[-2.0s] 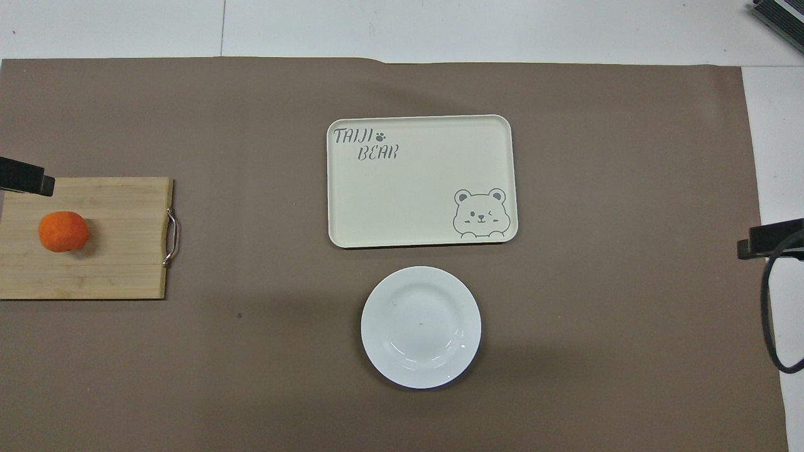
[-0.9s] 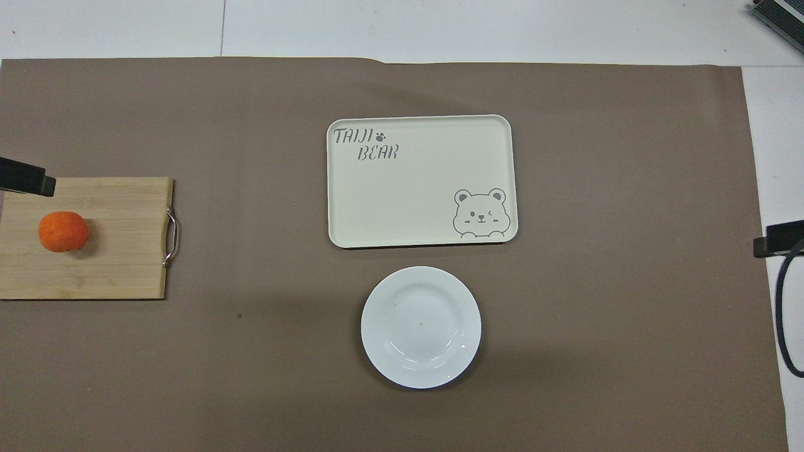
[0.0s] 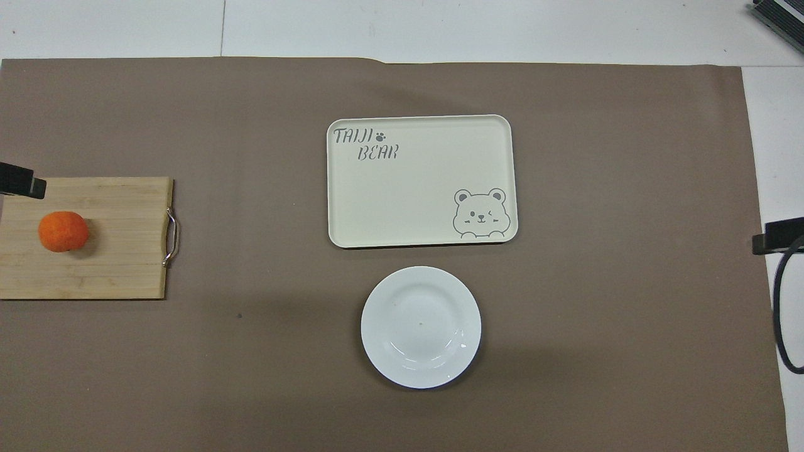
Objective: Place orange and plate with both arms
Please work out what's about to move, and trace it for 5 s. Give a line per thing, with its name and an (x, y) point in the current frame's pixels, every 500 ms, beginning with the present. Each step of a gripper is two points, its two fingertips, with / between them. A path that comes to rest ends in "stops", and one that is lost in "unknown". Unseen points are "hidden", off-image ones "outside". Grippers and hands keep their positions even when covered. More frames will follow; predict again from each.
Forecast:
robot's left gripper: (42, 189)/outside (47, 192)/outside (46, 194)/outside (46, 198)/outside (41, 198)/outside (33, 198)/outside (33, 198)/outside (35, 204)/outside (38, 209)/outside (17, 198)/outside (10, 168)/outside

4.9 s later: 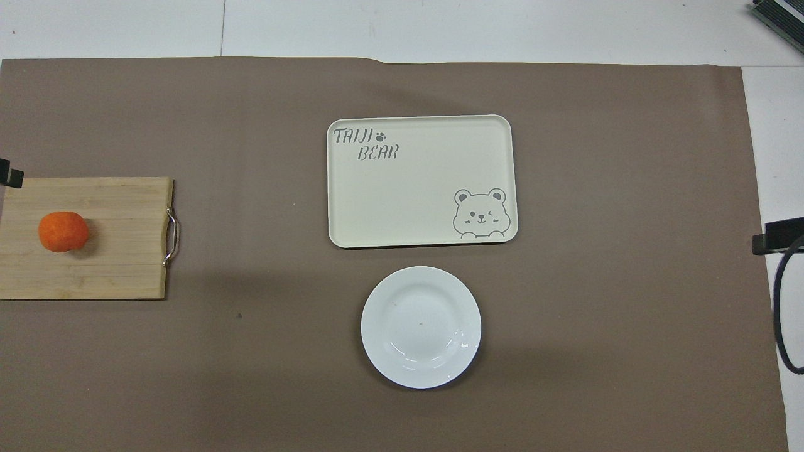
orange: (63, 231) (63, 231) (63, 231) (63, 231) (63, 231) (58, 231) (106, 210) (196, 211) hidden hidden hidden
robot's left gripper: (14, 172)/outside (24, 173)/outside (76, 213)/(29, 204) (81, 227)/(36, 218) (81, 231)/(38, 222) (73, 223)/(33, 214) (148, 211)/(111, 193) (277, 224)/(240, 207) (390, 276)/(350, 260) (439, 328)/(401, 311) (446, 328)/(407, 312)
robot's right gripper: outside/(760, 246) outside/(760, 246) outside/(760, 246) outside/(760, 246) outside/(760, 246) outside/(760, 246) outside/(750, 246) outside/(747, 239) (794, 243)/(726, 240) (777, 245)/(712, 249) (749, 261)/(690, 267)

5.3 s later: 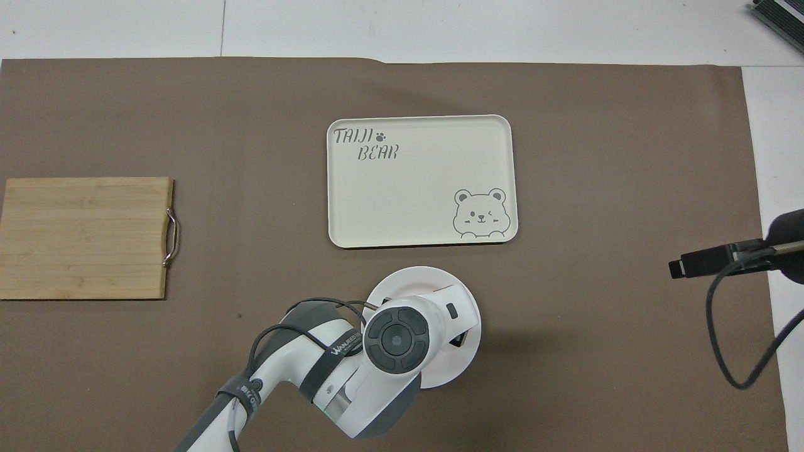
orange: hidden (450, 326) (450, 326) (450, 326) (450, 326) (450, 326) (450, 326) (450, 326) (446, 326) (436, 324) (435, 316)
robot's left gripper: (452, 321)/(407, 304) (409, 266)/(360, 252) (295, 206)/(239, 187) (154, 190)/(91, 167) (85, 227)/(17, 203) (74, 243)/(5, 218) stops
robot's right gripper: (724, 265)/(670, 270) (663, 270)/(621, 274) (611, 280)/(580, 283) (566, 289)/(540, 287) (534, 297)/(511, 298) (512, 315)/(492, 316) (482, 319)/(461, 318) (485, 317)/(464, 316) (476, 313)/(468, 312) (466, 315)/(464, 315) (463, 307)/(462, 306)

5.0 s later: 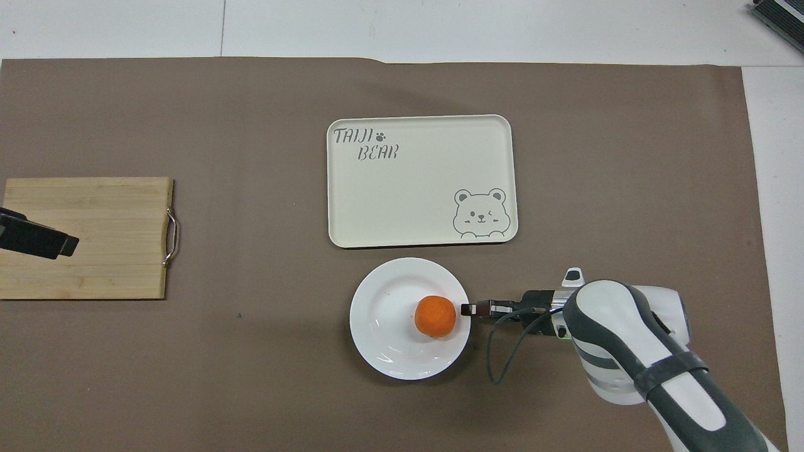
orange: (435, 316) (433, 308) (384, 294) (393, 244) (426, 197) (453, 141) (432, 142) (409, 156) (403, 149) (398, 161) (401, 154)
white round plate: (410, 318) (411, 315) (411, 288) (420, 261) (442, 212) (452, 169) (444, 164) (434, 167) (421, 169) stops
robot's left gripper: (70, 244)/(0, 220) (70, 241)/outside (68, 236)/outside (72, 236)/outside (66, 235)/outside (66, 235)/outside (66, 235)/outside (66, 235)/outside (66, 235)/outside (78, 236)/(4, 216) (90, 233)/(14, 217)
robot's right gripper: (463, 307)/(462, 307) (466, 297)/(465, 298) (466, 279)/(464, 279) (480, 253)/(479, 253) (511, 202)/(510, 201) (508, 168)/(507, 167) (493, 163)/(492, 163) (487, 164)/(486, 163) (475, 167)/(474, 167) (480, 166)/(473, 161) (516, 154)/(489, 146)

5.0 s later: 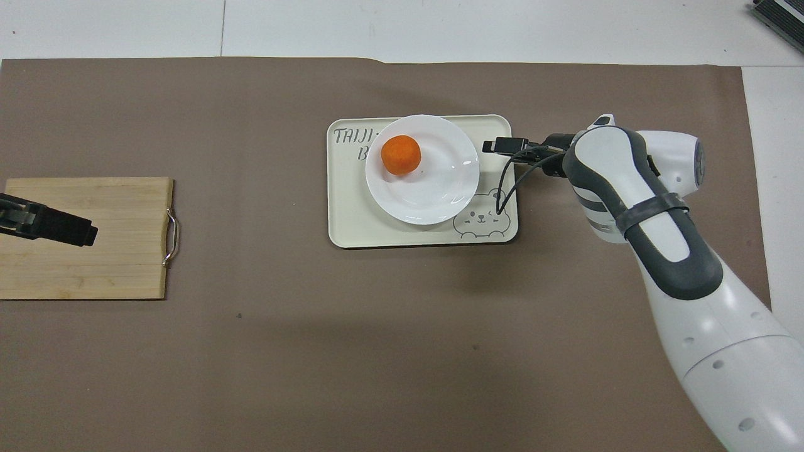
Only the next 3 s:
robot's left gripper: (90, 233)/(14, 218) (84, 228)/(8, 213) (81, 227)/(5, 213) (81, 227)/(5, 214) (82, 222)/(6, 209) (82, 224)/(6, 211) (106, 240)/(36, 228)
robot's right gripper: (512, 156)/(486, 147) (555, 143)/(517, 138) (629, 158)/(581, 153) (713, 192)/(655, 185) (775, 216)/(705, 208) outside/(742, 221) outside/(733, 238)

